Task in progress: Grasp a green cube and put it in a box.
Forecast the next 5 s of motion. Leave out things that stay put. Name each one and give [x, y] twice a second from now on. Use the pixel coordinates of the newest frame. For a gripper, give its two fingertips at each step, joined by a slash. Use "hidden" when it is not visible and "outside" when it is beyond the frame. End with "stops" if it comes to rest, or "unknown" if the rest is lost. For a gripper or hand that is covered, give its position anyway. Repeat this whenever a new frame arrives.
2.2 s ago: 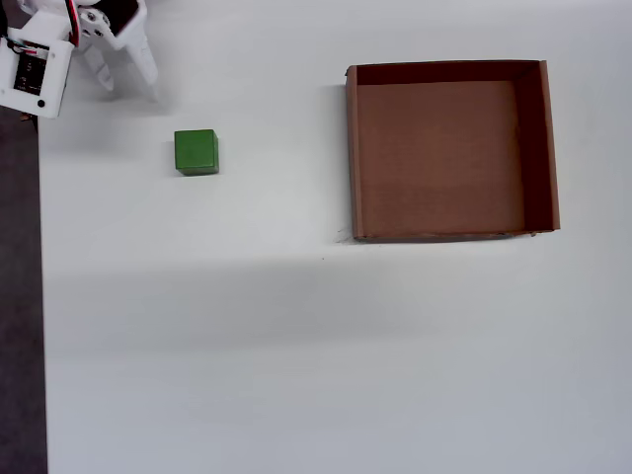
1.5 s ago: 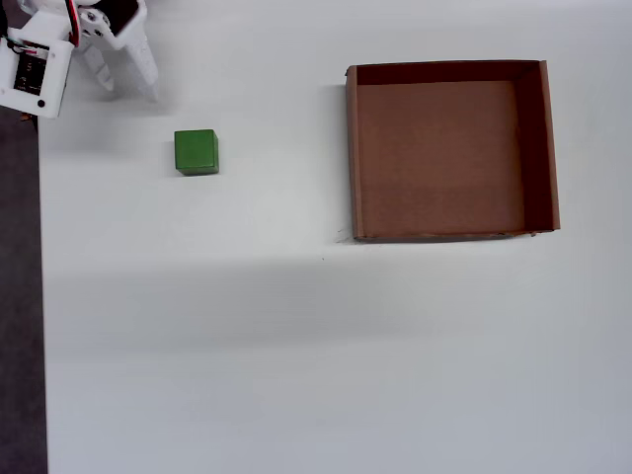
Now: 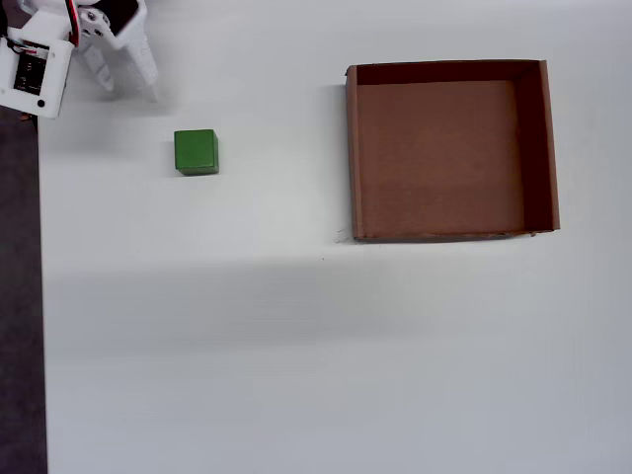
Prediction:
gripper: [102, 76]/[117, 87] [102, 76]/[117, 87] [104, 90]/[120, 100] [94, 96]/[123, 114] [90, 111]/[122, 130] [108, 139]/[140, 157] [127, 158]/[159, 175] [147, 147]/[179, 163] [152, 156]/[183, 171] [158, 157]/[184, 170] [164, 150]/[184, 160]

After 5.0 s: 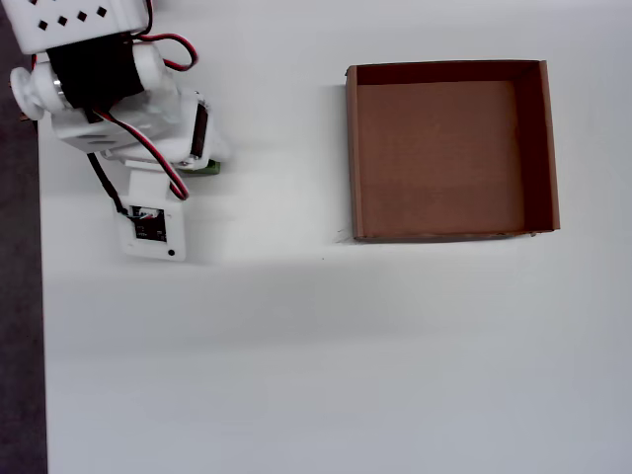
green cube: [199, 152] [197, 147] [195, 136] [213, 134] [267, 124] [337, 103] [384, 121] [395, 128] [406, 133] [401, 135] [396, 134]
gripper: [164, 150]/[184, 160] [164, 147]/[175, 152] [157, 132]/[168, 138] [172, 131]/[184, 136] [222, 134]/[235, 139] [296, 108]/[310, 111] [349, 131]/[362, 133] [365, 134]/[378, 135] [375, 146]/[388, 147] [370, 152]/[382, 153] [363, 145]/[376, 147]

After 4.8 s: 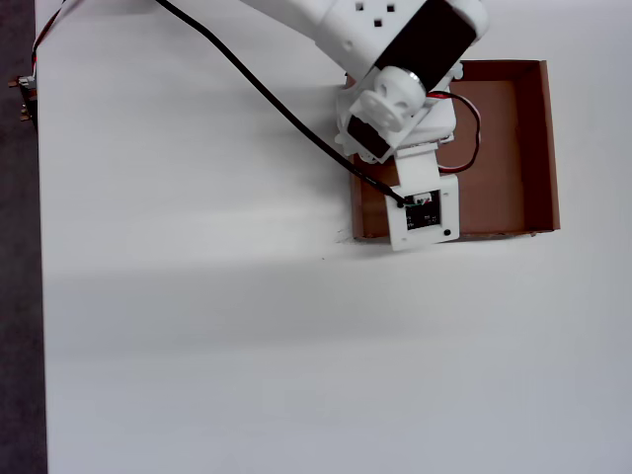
gripper: [364, 147]/[376, 149] [360, 145]/[376, 146] [350, 135]/[369, 137] [339, 128]/[359, 131] [235, 114]/[255, 120] [149, 96]/[167, 104] [120, 99]/[136, 107] [109, 104]/[124, 112] [104, 92]/[119, 101] [96, 84]/[109, 93] [93, 75]/[107, 85]

